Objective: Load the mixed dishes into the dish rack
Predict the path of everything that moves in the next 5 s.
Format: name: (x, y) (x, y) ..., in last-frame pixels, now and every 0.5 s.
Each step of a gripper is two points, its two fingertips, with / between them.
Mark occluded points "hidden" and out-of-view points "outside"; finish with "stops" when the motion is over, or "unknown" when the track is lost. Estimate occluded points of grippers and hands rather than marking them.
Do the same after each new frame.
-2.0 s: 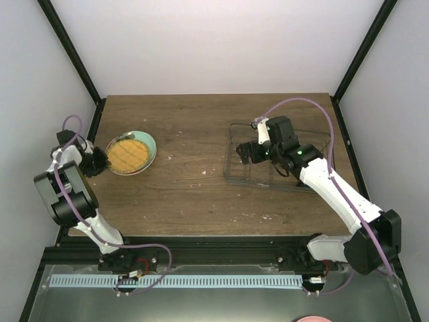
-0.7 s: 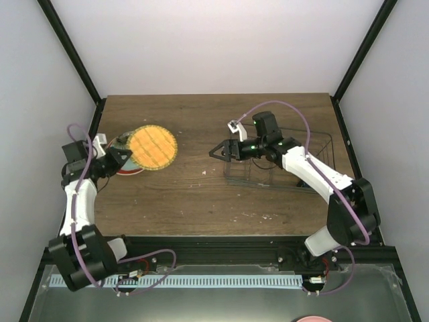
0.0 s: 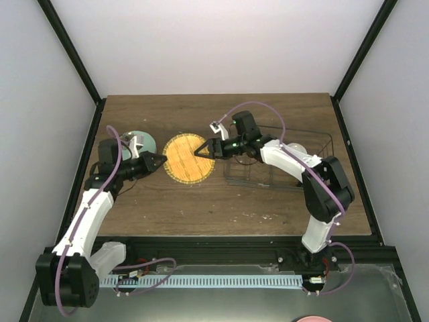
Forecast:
yellow woven plate: (189, 158) (191, 156) (205, 146) (253, 120) (259, 124) (259, 135) (260, 140) (261, 143) stops
robot's left gripper: (166, 159)/(166, 158) (168, 158)/(169, 158) (160, 156)/(173, 148) (159, 153)/(173, 146) (159, 157)/(173, 149) (159, 158)/(173, 150) (159, 159)/(173, 151) (159, 160)/(174, 151) (151, 155)/(167, 145) (114, 160)/(131, 144) (105, 163)/(117, 147)
robot's right gripper: (195, 154)/(204, 155) (196, 152)/(197, 152) (210, 141)/(210, 140) (258, 111)/(259, 111) (268, 118)/(268, 117) (268, 128)/(268, 127) (268, 132)/(268, 131) (267, 135)/(268, 132) (265, 136)/(269, 128) (254, 127)/(269, 115) (253, 146)/(269, 139)

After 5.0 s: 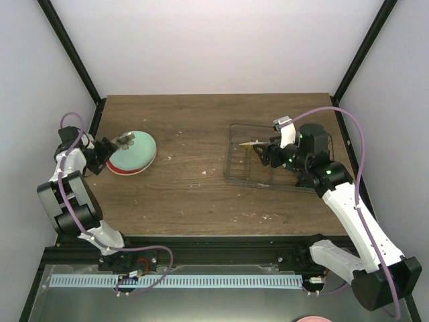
mint green flower plate: (133, 151) (133, 151) (133, 151) (133, 151) (134, 150) (136, 149) (140, 146) (141, 147) (141, 152) (148, 153) (151, 145)
robot's left gripper: (105, 163)/(117, 147) (107, 167)/(119, 151) (107, 164)/(120, 149) (108, 161)/(122, 147) (111, 163)/(127, 150) (114, 160)/(128, 148) (121, 160)/(125, 155) (122, 161)/(123, 160) (124, 165)/(124, 164) (130, 163)/(130, 163) (130, 157)/(130, 156)
robot's right gripper: (254, 147)/(270, 140) (253, 150)/(271, 143) (249, 151)/(270, 143) (250, 152)/(271, 144) (251, 155)/(272, 148) (254, 156)/(276, 149) (254, 156)/(276, 150) (252, 159)/(273, 153) (249, 160)/(270, 153) (246, 159)/(265, 152) (240, 160)/(258, 154)

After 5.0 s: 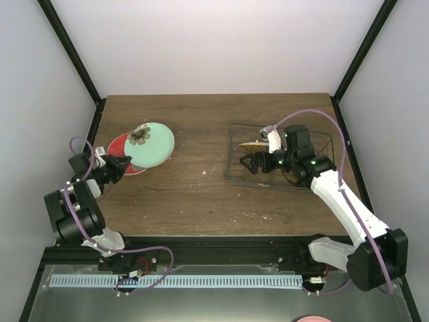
mint green flower plate: (149, 145) (170, 144) (175, 146) (176, 153) (181, 155) (191, 158) (226, 156) (257, 158) (262, 161) (263, 165) (261, 166)
robot's left gripper: (130, 157)/(130, 157) (148, 154)/(148, 154) (151, 156)/(151, 155) (153, 163)/(153, 163) (153, 167)/(154, 164) (147, 153)/(152, 145) (130, 149)/(137, 137) stops
robot's right gripper: (240, 160)/(258, 154) (226, 156)/(240, 149) (204, 155)/(217, 150) (184, 156)/(193, 153) (184, 153)/(185, 152) (200, 155)/(202, 153) (237, 153)/(239, 150) (268, 160)/(269, 156) (271, 160)/(271, 156) (273, 164)/(274, 161) (267, 166)/(268, 162)

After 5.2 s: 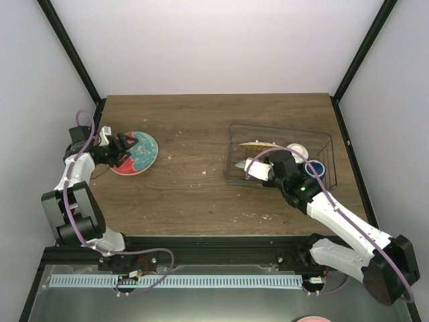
red and teal plate: (132, 154) (132, 154) (132, 154) (132, 154) (132, 154) (133, 153) (137, 150) (144, 144) (159, 142) (169, 147) (170, 152)
robot's left gripper: (130, 153)/(137, 140) (121, 161)/(130, 147) (119, 163)/(129, 150) (105, 173)/(113, 160) (110, 173)/(117, 160) (115, 166)/(118, 157) (122, 162)/(122, 161) (127, 159)/(128, 158) (142, 149)/(142, 148) (147, 156)/(147, 156) (149, 162)/(150, 162)
robot's right gripper: (263, 165)/(266, 157) (259, 166)/(269, 142) (260, 169)/(270, 144) (253, 150)/(275, 131) (257, 155)/(281, 140) (256, 158)/(280, 145) (258, 158)/(275, 148) (232, 158)/(252, 149) (200, 154)/(217, 147) (188, 154)/(201, 148) (184, 151)/(187, 150)

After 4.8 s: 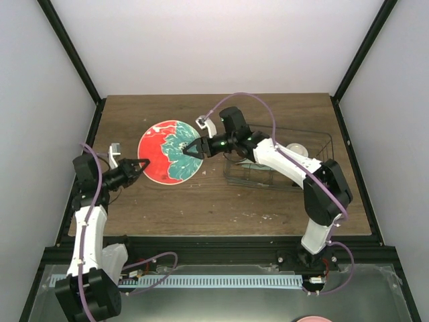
red and teal plate: (171, 152) (169, 151) (178, 156) (197, 159) (230, 168) (250, 159) (260, 162) hidden hidden hidden hidden
robot's left gripper: (149, 162)/(149, 161) (149, 160)/(149, 159) (140, 151)/(148, 141) (118, 138)/(133, 126) (118, 133)/(138, 125) (129, 129)/(152, 129) (127, 126)/(150, 127) (127, 128)/(150, 129) (126, 130)/(150, 130) stops
robot's right gripper: (184, 152)/(191, 149) (185, 146)/(186, 146) (192, 153)/(194, 152) (202, 151)/(203, 149) (239, 160)/(241, 157) (254, 153)/(256, 150) (274, 163)/(276, 161) (275, 168)/(276, 165) (265, 167)/(266, 165) (257, 169)/(257, 166) (246, 178)/(255, 154)

